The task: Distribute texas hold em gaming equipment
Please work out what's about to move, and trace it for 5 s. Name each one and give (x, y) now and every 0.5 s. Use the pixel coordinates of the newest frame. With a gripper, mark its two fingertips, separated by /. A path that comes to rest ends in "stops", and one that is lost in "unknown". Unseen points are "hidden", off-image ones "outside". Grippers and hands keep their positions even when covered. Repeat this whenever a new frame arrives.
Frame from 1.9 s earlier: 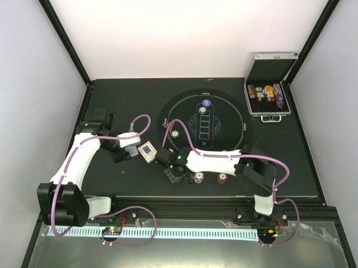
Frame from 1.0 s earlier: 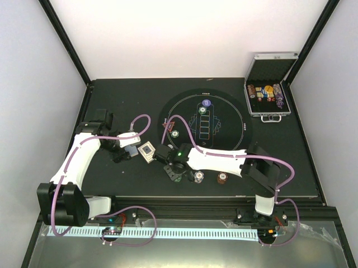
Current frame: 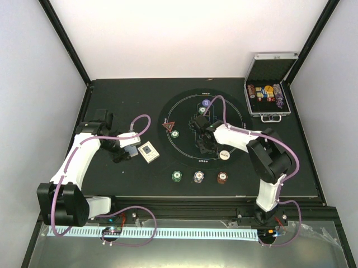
blue and white poker chip: (199, 176) (199, 176) (199, 176) hidden hidden hidden hidden hidden (180, 124) stops
right gripper: (204, 152)/(213, 149) (205, 151)/(214, 147) (190, 175)/(199, 169) (194, 180)/(202, 173) (195, 180)/(202, 174) (193, 176)/(201, 171) (187, 165)/(195, 160) (177, 133)/(185, 130) (175, 125)/(184, 122) (175, 127)/(185, 124) (183, 147)/(192, 143)

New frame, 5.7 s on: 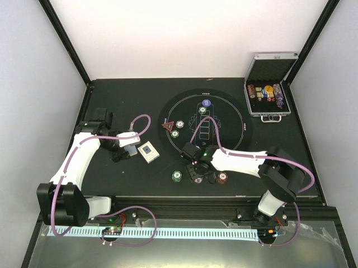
blue and white poker chip: (199, 176) (199, 176) (199, 178) (203, 186) (208, 202) stops
blue and white poker chip: hidden hidden hidden hidden (202, 178) (203, 179) (214, 186) (219, 189) stops
right gripper: (193, 177)/(202, 171) (194, 178)/(202, 172) (194, 178)/(202, 172) (194, 178)/(203, 172) (195, 176)/(203, 171) (197, 179)/(205, 174) (197, 180)/(206, 174) (197, 179)/(206, 173) (200, 182)/(209, 177) (201, 184)/(210, 178) (201, 180)/(209, 174)

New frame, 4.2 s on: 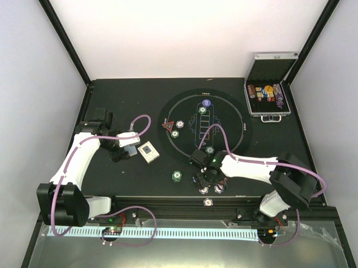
blue and white poker chip: hidden hidden hidden (211, 165) (211, 165) (211, 165) (211, 165) hidden hidden hidden (220, 160)
right gripper: (201, 184)/(210, 179) (201, 184)/(210, 178) (202, 165)/(210, 160) (202, 132)/(211, 130) (202, 132)/(211, 129) (205, 162)/(215, 157) (206, 167)/(216, 163) (207, 167)/(216, 163) (208, 167)/(216, 163) (206, 163)/(215, 159) (200, 162)/(210, 157)

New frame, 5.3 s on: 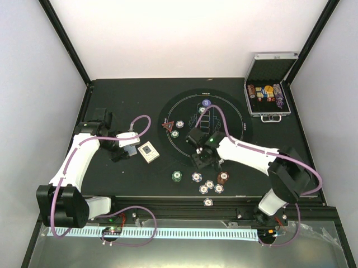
blue and white poker chip: (196, 177) (196, 177) hidden hidden hidden (216, 106) stops
right gripper: (197, 167)/(207, 162) (192, 179)/(201, 173) (193, 180)/(201, 174) (193, 177)/(201, 172) (198, 150)/(206, 146) (208, 116)/(217, 115) (211, 107)/(220, 106) (209, 119)/(219, 118) (203, 165)/(212, 160) (199, 192)/(208, 186) (200, 193)/(208, 186)

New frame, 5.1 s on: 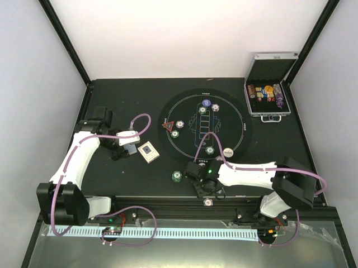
right gripper: (200, 193)/(208, 186) (195, 193)/(203, 186) (197, 188)/(205, 181) (202, 186)/(211, 180) (202, 186)/(210, 180) (201, 187)/(210, 181) (202, 187)/(210, 181) (202, 186)/(210, 180) (202, 172)/(210, 167) (207, 165)/(216, 160) (212, 158)/(221, 154)

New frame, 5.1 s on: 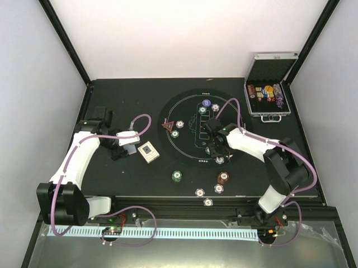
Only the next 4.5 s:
right gripper: (213, 156)/(222, 152) (214, 164)/(224, 160) (216, 172)/(225, 168) (217, 180)/(227, 176) (217, 179)/(227, 175) (217, 179)/(227, 175) (217, 180)/(226, 176) (213, 174)/(222, 170) (201, 159)/(210, 155) (175, 142)/(183, 138)

